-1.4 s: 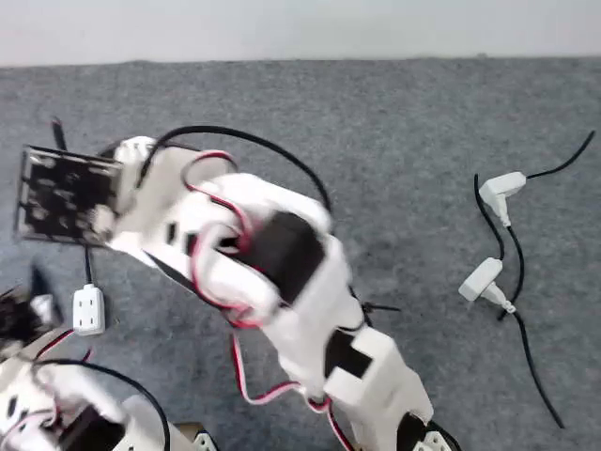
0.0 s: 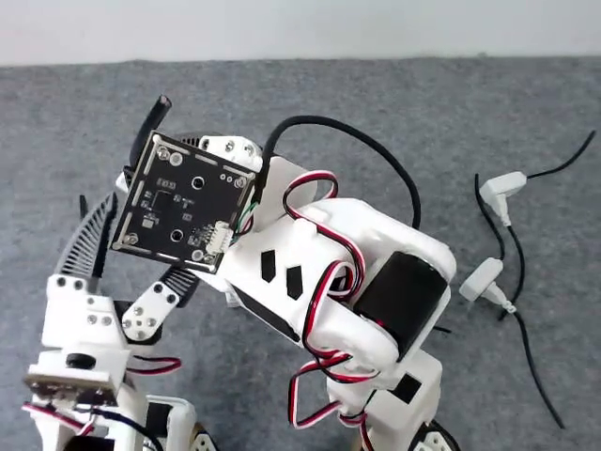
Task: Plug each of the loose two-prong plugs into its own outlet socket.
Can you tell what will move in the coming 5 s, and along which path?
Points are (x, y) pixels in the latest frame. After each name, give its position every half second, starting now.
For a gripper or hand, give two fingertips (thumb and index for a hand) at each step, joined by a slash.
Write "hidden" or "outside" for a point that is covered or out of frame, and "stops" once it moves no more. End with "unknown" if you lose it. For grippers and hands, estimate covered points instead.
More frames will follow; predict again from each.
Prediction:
white two-prong plug with black cord: (136, 164) (117, 176) (98, 187) (83, 194) (82, 186) (77, 187) (64, 200) (59, 201) (45, 192) (41, 190) (60, 181)
left gripper: (116, 192)/(202, 240) (109, 193)/(183, 231) (102, 194)/(165, 221) (95, 199)/(150, 217) (87, 215)/(147, 229) (85, 224)/(146, 237) (92, 221)/(146, 237) (96, 216)/(132, 226) (97, 214)/(127, 224) stops
right gripper: (133, 197)/(150, 173) (122, 207)/(138, 182) (111, 217)/(126, 192) (102, 224)/(117, 198) (104, 217)/(119, 190) (104, 216)/(118, 190) (100, 226)/(114, 200) (98, 229)/(111, 204) (80, 229)/(93, 204) (75, 229)/(88, 204) (90, 227)/(106, 199)

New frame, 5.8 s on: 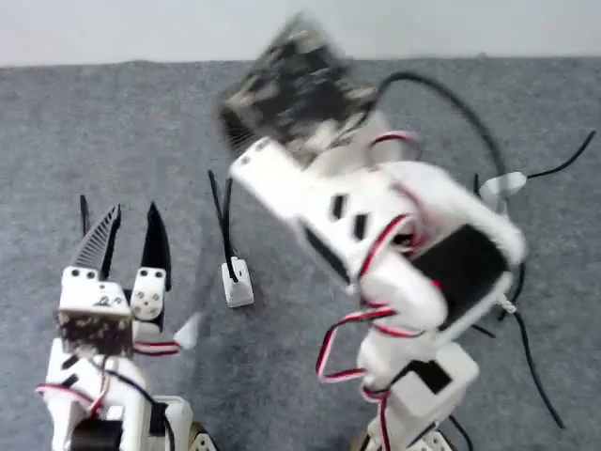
white two-prong plug with black cord: (194, 303) (220, 265) stops
left gripper: (119, 204)/(153, 200) (129, 202)/(169, 199) (50, 253)/(84, 236) (0, 313)/(15, 281) stops
right gripper: (231, 150)/(265, 111) (305, 141)/(340, 120) (207, 249)/(232, 222) (187, 298)/(207, 272) (194, 308)/(216, 281) (200, 309)/(223, 283) (200, 309)/(223, 283) (200, 309)/(223, 283) (204, 311)/(225, 285) (208, 311)/(227, 290) (213, 312)/(228, 295)

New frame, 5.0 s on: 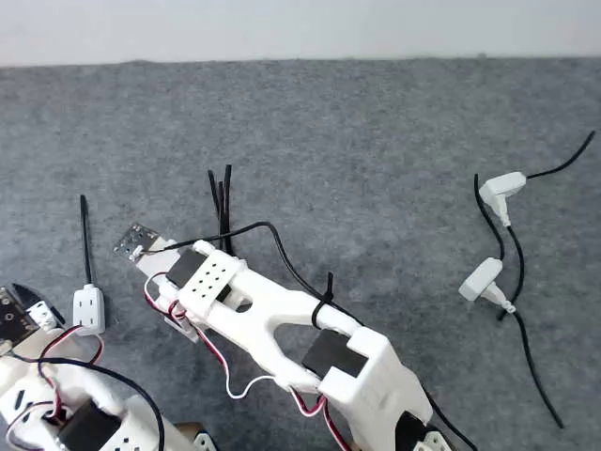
white two-prong plug with black cord: (220, 265) (227, 255) (241, 239) (265, 214) (275, 209) (274, 206) (273, 209) (266, 214) (262, 218) stops
white outlet socket with black cord: (232, 259) (238, 257) (254, 245) (284, 220) (295, 212) (297, 211) (297, 211) (297, 211) (297, 211) (298, 210) (300, 208)
white plug with curved black cord: (229, 237) (242, 231) (276, 219) (341, 197) (365, 193) (367, 193) stops
right gripper: (213, 312)/(228, 295) (221, 296)/(236, 280) (242, 276)/(259, 261) (282, 250)/(303, 236) (282, 251)/(304, 236) (291, 241)/(313, 227) (300, 235)/(322, 221) (288, 238)/(310, 224) (279, 241)/(302, 226) (283, 239)/(306, 224) (289, 236)/(313, 222)

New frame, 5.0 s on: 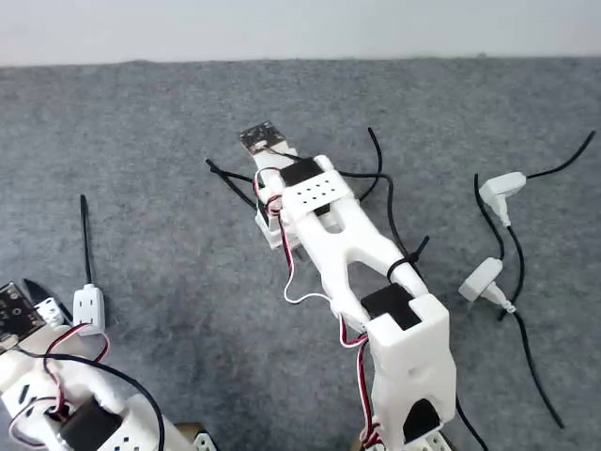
white two-prong plug with black cord: (262, 218) (262, 218) (262, 218) (262, 218) (263, 212) (263, 212) (262, 210) (255, 169) (242, 140) (225, 136) (190, 171)
left gripper: (0, 308)/(22, 278) (0, 308)/(22, 278) (0, 308)/(22, 278) (0, 308)/(22, 278) (0, 308)/(22, 278) (0, 308)/(22, 278) (0, 302)/(30, 274) (45, 259)/(82, 241) (126, 238)/(167, 237) (210, 247)/(251, 265) (247, 261)/(292, 297)
right gripper: (289, 236)/(313, 222) (275, 244)/(300, 228) (284, 252)/(308, 236) (288, 247)/(311, 232) (289, 245)/(303, 234) (288, 245)/(301, 234) (286, 242)/(299, 231) (286, 211)/(300, 199) (281, 196)/(298, 180) (272, 203)/(293, 182) (246, 233)/(267, 209)

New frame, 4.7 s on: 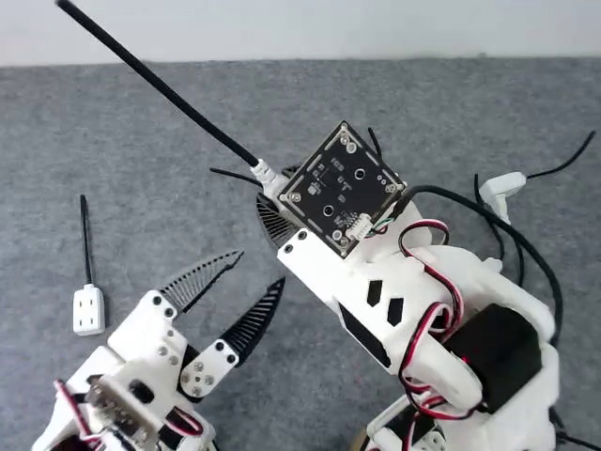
white two-prong plug with black cord: (218, 134) (195, 180) (207, 197) (198, 216) (254, 279) (309, 342) (331, 387) (348, 423) stops
left gripper: (244, 251)/(285, 276) (252, 260)/(295, 297) (257, 257)/(298, 300) (249, 254)/(291, 305) (237, 244)/(278, 289) (215, 228)/(259, 259) (189, 211)/(236, 230) (169, 197)/(219, 204) (174, 194)/(224, 196) (172, 191)/(222, 193) (168, 188)/(212, 187)
right gripper: (269, 206)/(291, 182) (253, 241)/(273, 216) (264, 256)/(284, 230) (257, 269)/(277, 243) (257, 281)/(281, 249) (269, 275)/(293, 245) (284, 259)/(302, 238) (291, 244)/(304, 232) (266, 225)/(273, 218) (249, 207)/(256, 200) (238, 194)/(245, 188)

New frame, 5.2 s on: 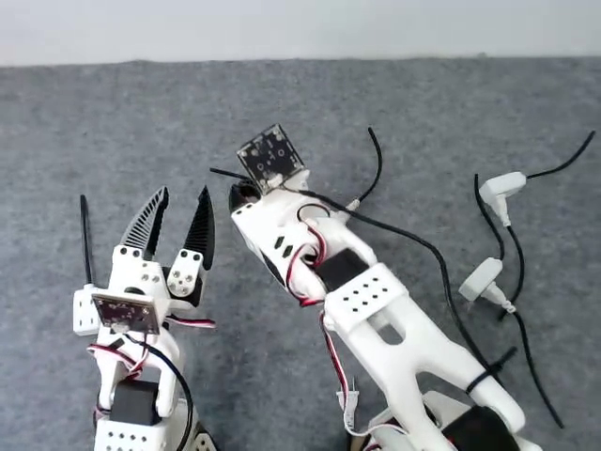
white two-prong plug with black cord: (348, 423) (348, 423) (349, 424) (317, 375) (272, 307) (261, 304) stops
left gripper: (166, 186)/(207, 184) (156, 184)/(195, 180) (156, 184)/(195, 180) (156, 184)/(195, 180) (156, 184)/(195, 180) (156, 184)/(195, 180) (156, 184)/(195, 180) (126, 183)/(165, 174) (136, 218)/(181, 218) (150, 242)/(192, 248) (145, 245)/(185, 248)
right gripper: (234, 188)/(240, 183) (235, 181)/(241, 178) (235, 180)/(241, 176) (236, 179)/(241, 176) (236, 179)/(241, 176) (236, 179)/(241, 176) (237, 184)/(243, 180) (253, 161)/(259, 156) (289, 231)/(296, 225) (303, 271)/(310, 264) (306, 286)/(312, 280)
human hand: outside (484, 442)/(474, 413) (392, 417)/(374, 391) (334, 351)/(318, 328) (319, 288)/(308, 266) (383, 342)/(367, 309) outside outside outside outside outside

